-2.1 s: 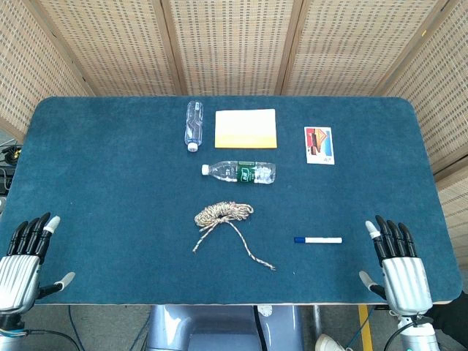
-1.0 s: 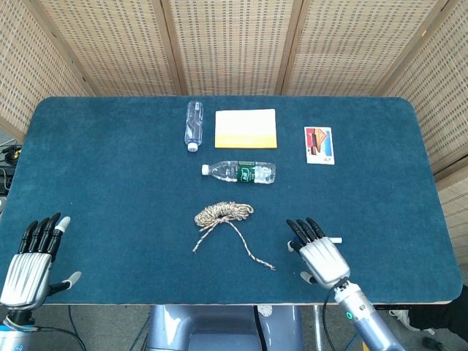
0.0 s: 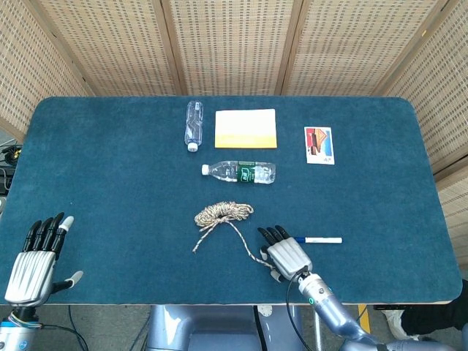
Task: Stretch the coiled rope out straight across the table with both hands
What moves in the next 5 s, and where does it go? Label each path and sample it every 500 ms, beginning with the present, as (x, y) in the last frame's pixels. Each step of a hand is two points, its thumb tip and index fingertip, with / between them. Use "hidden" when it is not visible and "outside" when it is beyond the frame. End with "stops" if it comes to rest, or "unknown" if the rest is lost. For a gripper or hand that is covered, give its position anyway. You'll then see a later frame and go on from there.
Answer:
left robot hand: (81, 272)/(72, 217) (82, 272)/(73, 217) (81, 272)/(72, 217) (87, 269)/(79, 214) (117, 259)/(115, 219) (160, 245)/(166, 229) (187, 249)/(194, 240) (199, 251)/(204, 245) (202, 249)/(205, 245) (198, 247)/(201, 244) (190, 239)/(193, 236)
right robot hand: (272, 272)/(265, 259) (269, 271)/(263, 258) (267, 267)/(263, 259) (266, 263)/(263, 258) (265, 261)/(263, 257) (265, 260)/(263, 256) (267, 260)/(265, 256) (268, 259)/(266, 255) stops

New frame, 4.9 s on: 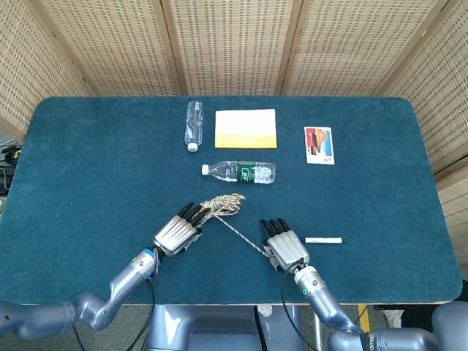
left robot hand: (193, 241)/(196, 238) (178, 233)/(181, 228) (167, 225)/(173, 215) (177, 230)/(180, 221) (179, 232)/(182, 224) (182, 232)/(185, 225) (184, 232)/(186, 227) stops

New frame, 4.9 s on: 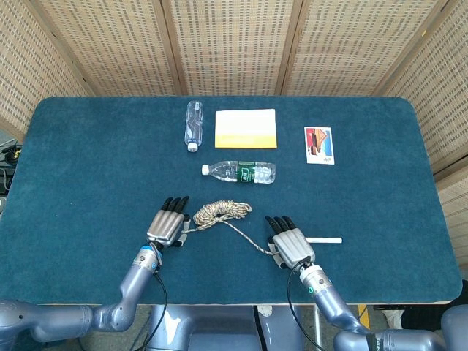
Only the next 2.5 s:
coiled beige speckled rope: (223, 217) (223, 217) (220, 214) (222, 216) (219, 225) (221, 227)
left robot hand: (184, 234)/(186, 230) (181, 233)/(183, 229) (152, 211)/(154, 207) (114, 198)/(115, 194) (113, 199)/(113, 195) (97, 209)/(91, 156)
right robot hand: (275, 256)/(273, 252) (275, 255)/(273, 251) (296, 236)/(294, 231) (332, 223)/(331, 218) (335, 224)/(334, 219) (338, 230)/(330, 183)

